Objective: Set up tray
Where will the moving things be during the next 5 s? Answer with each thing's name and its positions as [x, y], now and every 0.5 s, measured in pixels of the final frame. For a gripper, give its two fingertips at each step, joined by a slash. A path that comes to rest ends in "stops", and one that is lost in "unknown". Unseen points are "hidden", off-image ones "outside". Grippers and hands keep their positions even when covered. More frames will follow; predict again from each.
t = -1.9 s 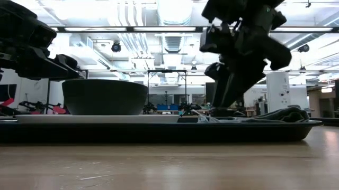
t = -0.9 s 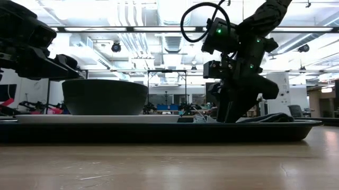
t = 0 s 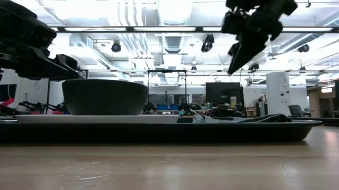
robot's right gripper: [232, 71]/[228, 75] [247, 83]/[248, 86] [249, 99]/[251, 101] [250, 103]/[253, 105] [261, 113]/[263, 114] [258, 115]/[260, 116] [264, 122]/[267, 122] [270, 127]/[273, 127] [270, 127]/[272, 127] stops

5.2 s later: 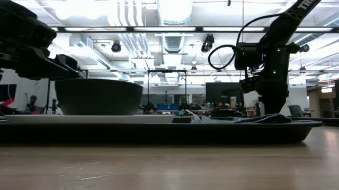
grey-handled fork: hidden [253, 122] [254, 120] [258, 118] [261, 114] [268, 105] [270, 94] [250, 95] [236, 106] [232, 114] [230, 118]
robot's right gripper: [269, 127]/[269, 127] [262, 123]/[262, 123] [260, 120]/[260, 120] [263, 120]/[263, 120] [264, 113]/[264, 113] [269, 111]/[270, 111] [270, 91]/[271, 92] [249, 96]/[250, 96] [235, 109]/[236, 109] [231, 118]/[232, 118] [230, 118]/[235, 119]

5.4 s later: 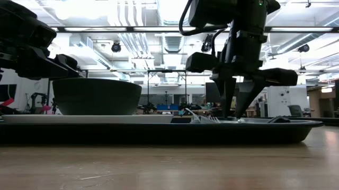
robot's right gripper: [227, 117]/[236, 119] [221, 112]/[228, 113] [217, 105]/[224, 106] [230, 103]/[236, 103] [255, 109]/[261, 109] [266, 111]/[269, 110] [264, 118]/[266, 118] [271, 132]/[272, 132] [264, 124]/[265, 124] [265, 124]/[266, 124] [268, 123]/[270, 123]

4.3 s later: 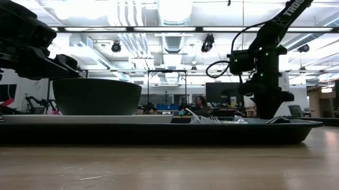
teal-handled spoon: hidden hidden [266, 107] [240, 95] [214, 102] [214, 115] [213, 121] stops
robot's right gripper: [265, 124]/[266, 124] [267, 125]/[269, 125] [266, 116]/[268, 116] [233, 89]/[235, 90] [206, 106]/[209, 107] [207, 126]/[210, 126] [203, 125]/[211, 127] [200, 122]/[213, 124] [199, 104]/[211, 106] [211, 102]/[218, 103] [221, 100]/[226, 100]

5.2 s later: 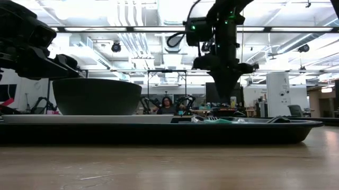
grey-handled knife: hidden hidden hidden hidden hidden hidden hidden hidden hidden [275, 119] [273, 112]
robot's right gripper: [222, 98]/[226, 98] [240, 103]/[243, 103] [258, 109]/[261, 109] [266, 118]/[269, 118] [269, 123]/[271, 123] [268, 123]/[270, 123] [269, 125]/[271, 125] [271, 125]/[271, 125] [270, 123]/[270, 123] [269, 120]/[269, 120] [268, 111]/[268, 111]

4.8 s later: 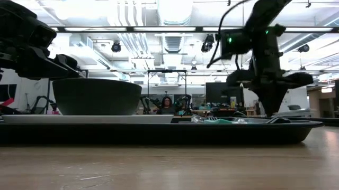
grey-handled knife: [276, 116] [269, 106] [255, 116] [255, 119] [253, 123] [249, 123] stops
robot's right gripper: [272, 117]/[272, 117] [264, 108]/[265, 108] [249, 115]/[250, 115] [250, 125]/[251, 125] [247, 125]/[247, 125] [240, 125]/[241, 125] [241, 126]/[243, 126] [234, 123]/[245, 124] [208, 106]/[219, 108] [184, 82]/[191, 86] [151, 59]/[154, 63]

